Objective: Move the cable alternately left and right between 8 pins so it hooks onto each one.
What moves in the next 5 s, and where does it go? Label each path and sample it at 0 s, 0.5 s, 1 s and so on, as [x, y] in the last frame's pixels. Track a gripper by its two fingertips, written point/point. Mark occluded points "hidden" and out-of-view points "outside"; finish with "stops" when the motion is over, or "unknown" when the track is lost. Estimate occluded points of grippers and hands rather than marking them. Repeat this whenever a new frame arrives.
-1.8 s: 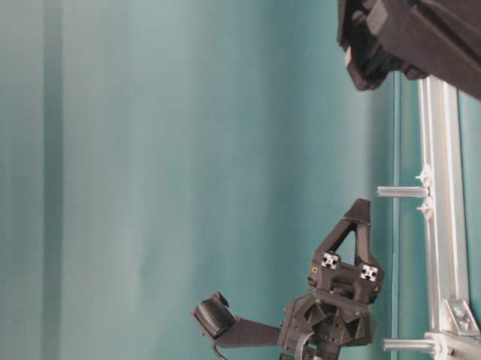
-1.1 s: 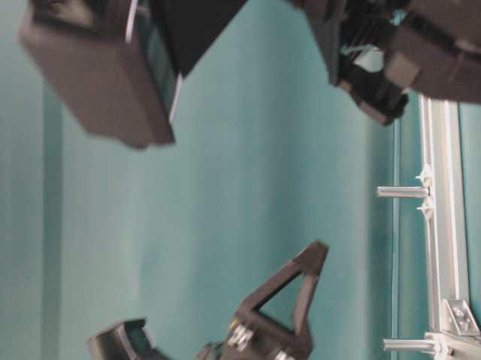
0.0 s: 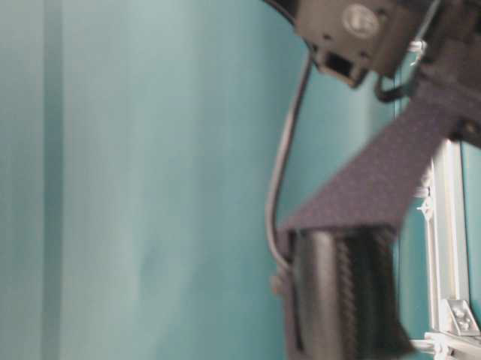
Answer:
robot's right gripper: outside outside outside outside outside [475, 130]/[468, 113] outside/[479, 163] outside outside outside outside

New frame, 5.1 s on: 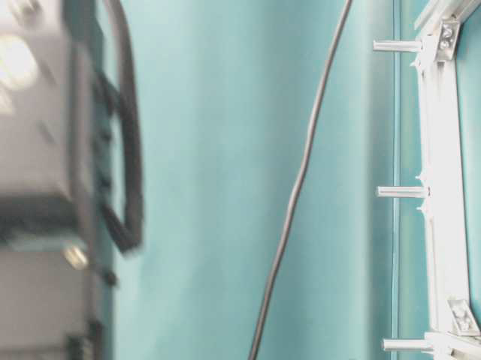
white flat cable: hidden hidden hidden hidden hidden hidden [446, 321] hidden hidden hidden [401, 348]
robot's right gripper: outside outside outside outside outside outside/[477, 295] [426, 351]/[423, 330] outside outside outside outside/[355, 348]

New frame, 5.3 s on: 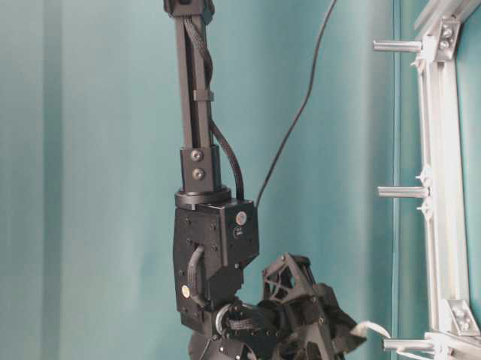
white flat cable: [386, 336] [388, 329] [389, 319] [396, 309] [401, 290] [408, 265] [407, 242] [402, 227] [405, 212] [407, 202] [403, 199]
robot's right gripper: [358, 346]/[352, 330] [369, 332]/[362, 316] [359, 320]/[353, 304] [366, 317]/[359, 301] [380, 276]/[373, 260] [386, 220]/[379, 206] [388, 149]/[380, 137] [374, 112]/[366, 103] [377, 74]/[367, 67] [374, 60]/[363, 57] [371, 45]/[357, 44]

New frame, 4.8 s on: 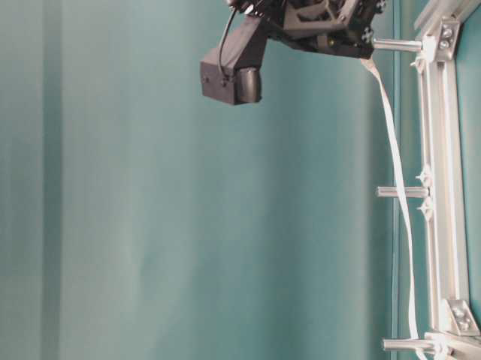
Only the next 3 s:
white flat cable: [403, 201] [404, 196] [414, 191] [418, 187] stops
robot's right gripper: [370, 51]/[357, 49] [375, 33]/[362, 32] [395, 16]/[383, 13] [414, 9]/[406, 3] outside outside outside

